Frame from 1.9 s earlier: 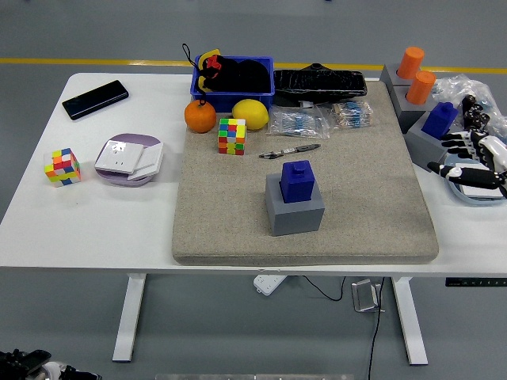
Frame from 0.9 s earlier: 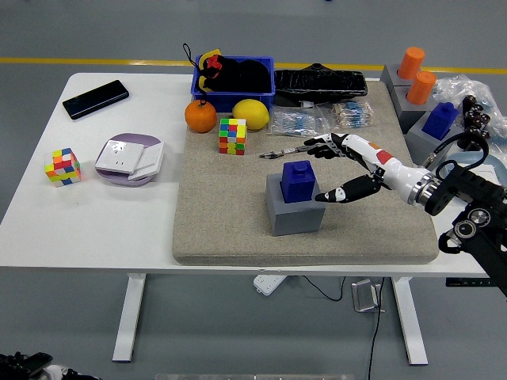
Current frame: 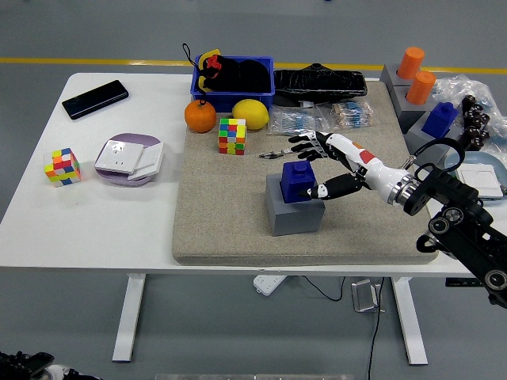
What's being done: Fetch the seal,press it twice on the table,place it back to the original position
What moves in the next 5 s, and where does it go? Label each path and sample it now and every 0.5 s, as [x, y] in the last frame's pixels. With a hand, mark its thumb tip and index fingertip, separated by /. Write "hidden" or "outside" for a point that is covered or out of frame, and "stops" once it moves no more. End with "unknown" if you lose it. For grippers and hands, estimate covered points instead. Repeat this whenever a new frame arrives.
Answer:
blue square seal: [297, 183] [297, 183] [297, 183] [297, 183] [297, 181] [317, 160] [355, 155] [374, 180] [371, 191] [355, 162] [321, 161]
right robot hand: [297, 194]/[289, 140] [295, 198]/[286, 146] [294, 195]/[287, 150] [293, 194]/[288, 156] [293, 191]/[288, 157] [313, 171]/[308, 134] [352, 165]/[350, 129] [370, 187]/[369, 155] [366, 199]/[366, 167] [350, 172]/[350, 137] [318, 172]/[315, 135]

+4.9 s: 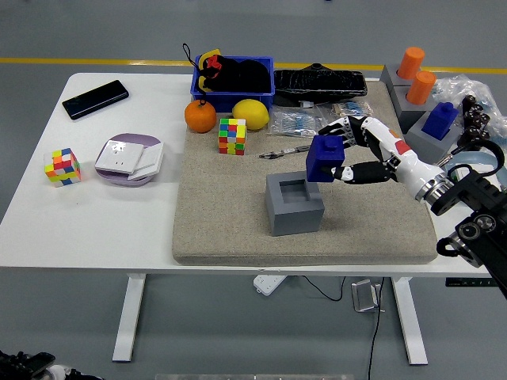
blue square seal: [325, 158] [306, 170] [304, 176] [299, 179] [297, 180] [297, 181] [294, 187] stops
right robot hand: [322, 169]/[319, 132] [302, 180]/[299, 145] [300, 186]/[296, 151] [296, 189]/[290, 154] [294, 190]/[288, 155] [293, 192]/[288, 157] [290, 197]/[283, 162] [287, 199]/[280, 155] [309, 183]/[310, 136] [367, 172]/[377, 132] [424, 172]/[445, 140]

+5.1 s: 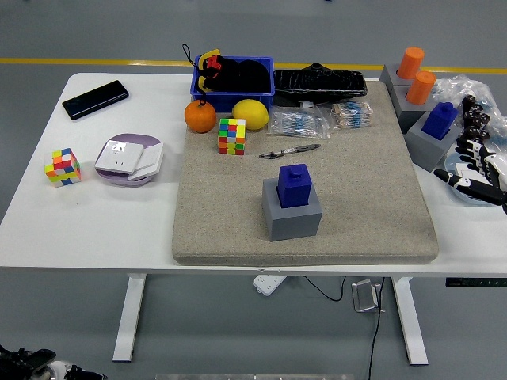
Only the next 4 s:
right robot hand: [434, 172]/[457, 141] [470, 170]/[493, 144] [490, 168]/[505, 145] [498, 166]/[505, 143] [501, 165]/[505, 142] outside outside [501, 162]/[505, 140] [501, 163]/[505, 141]

